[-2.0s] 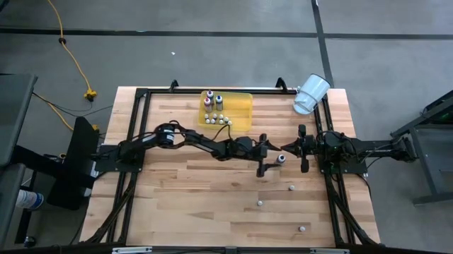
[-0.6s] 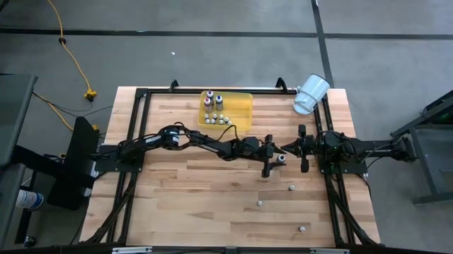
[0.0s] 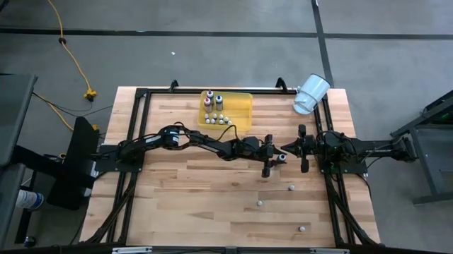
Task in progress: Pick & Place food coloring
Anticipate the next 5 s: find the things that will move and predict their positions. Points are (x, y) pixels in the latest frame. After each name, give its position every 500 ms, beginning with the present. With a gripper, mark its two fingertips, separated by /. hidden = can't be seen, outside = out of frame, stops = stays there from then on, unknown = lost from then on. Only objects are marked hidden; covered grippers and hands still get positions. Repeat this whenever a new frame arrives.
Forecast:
large dark food coloring bottle: (281, 159) (276, 157) (260, 148) (245, 129) hidden hidden hidden hidden hidden hidden hidden
robot's left gripper: (287, 156)/(287, 162) (286, 156)/(286, 161) (265, 147)/(265, 153) (250, 127)/(252, 133) (244, 104)/(248, 108) (240, 97)/(245, 100) (239, 99)/(244, 101) (232, 95)/(237, 97) stops

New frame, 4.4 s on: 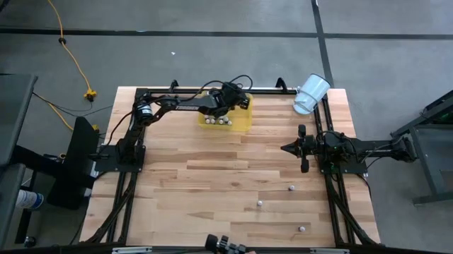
robot's left gripper: (231, 90)/(237, 92) (233, 92)/(238, 94) (233, 93)/(239, 95) (233, 94)/(242, 98) (234, 86)/(243, 90) (237, 82)/(245, 91) (241, 116)/(243, 128) (242, 172)/(234, 182) (261, 180)/(253, 190) (260, 194)/(251, 203) (262, 199)/(255, 209)

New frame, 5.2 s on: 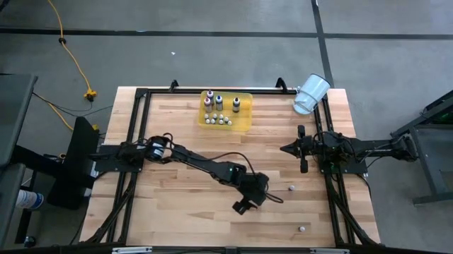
robot's left gripper: (265, 198)/(257, 207) (265, 198)/(257, 207) (265, 199)/(258, 208) (263, 201)/(260, 206) (264, 203)/(260, 207) (265, 203)/(261, 208) (264, 204)/(263, 206) (266, 184)/(265, 186) (256, 154)/(256, 155) (240, 127)/(241, 128) (238, 112)/(240, 113)

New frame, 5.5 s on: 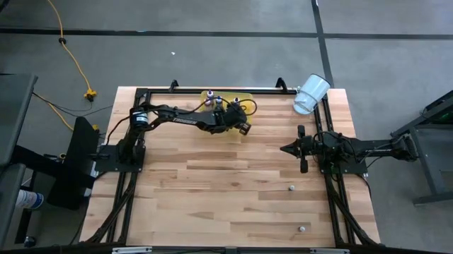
robot's left gripper: (238, 114)/(239, 115) (240, 118)/(242, 119) (240, 117)/(242, 119) (239, 116)/(242, 119) (247, 109)/(249, 112) (264, 117)/(266, 121) (274, 160)/(271, 164) (279, 188)/(276, 192) (294, 191)/(291, 195) (295, 182)/(293, 186) (293, 184)/(292, 188)

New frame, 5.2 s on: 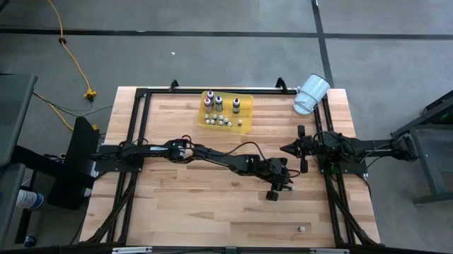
small white-capped bottle: (292, 188) (291, 188) (291, 188) (291, 189) (292, 190) (294, 191) (292, 194) (291, 194) (288, 182) (270, 153) (251, 135)
robot's left gripper: (293, 184)/(292, 188) (296, 185)/(295, 193) (295, 187)/(292, 197) (295, 188)/(292, 197) (295, 190)/(294, 195) (295, 191)/(295, 194) (294, 195)/(293, 198) (292, 202)/(291, 204) (293, 187)/(292, 190) (269, 151)/(268, 153) (252, 133)/(252, 135)

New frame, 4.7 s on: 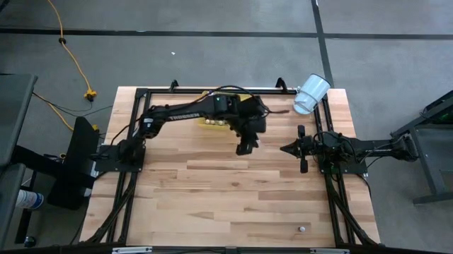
small white-capped bottle: (258, 142) (245, 128) hidden hidden hidden hidden hidden hidden hidden hidden hidden
robot's left gripper: (259, 143)/(258, 145) (247, 128)/(247, 131) (239, 108)/(240, 110) (246, 103)/(248, 104) (248, 106)/(249, 107) (243, 105)/(245, 106) (239, 106)/(241, 107) (240, 107)/(242, 108) (241, 110)/(244, 110) stops

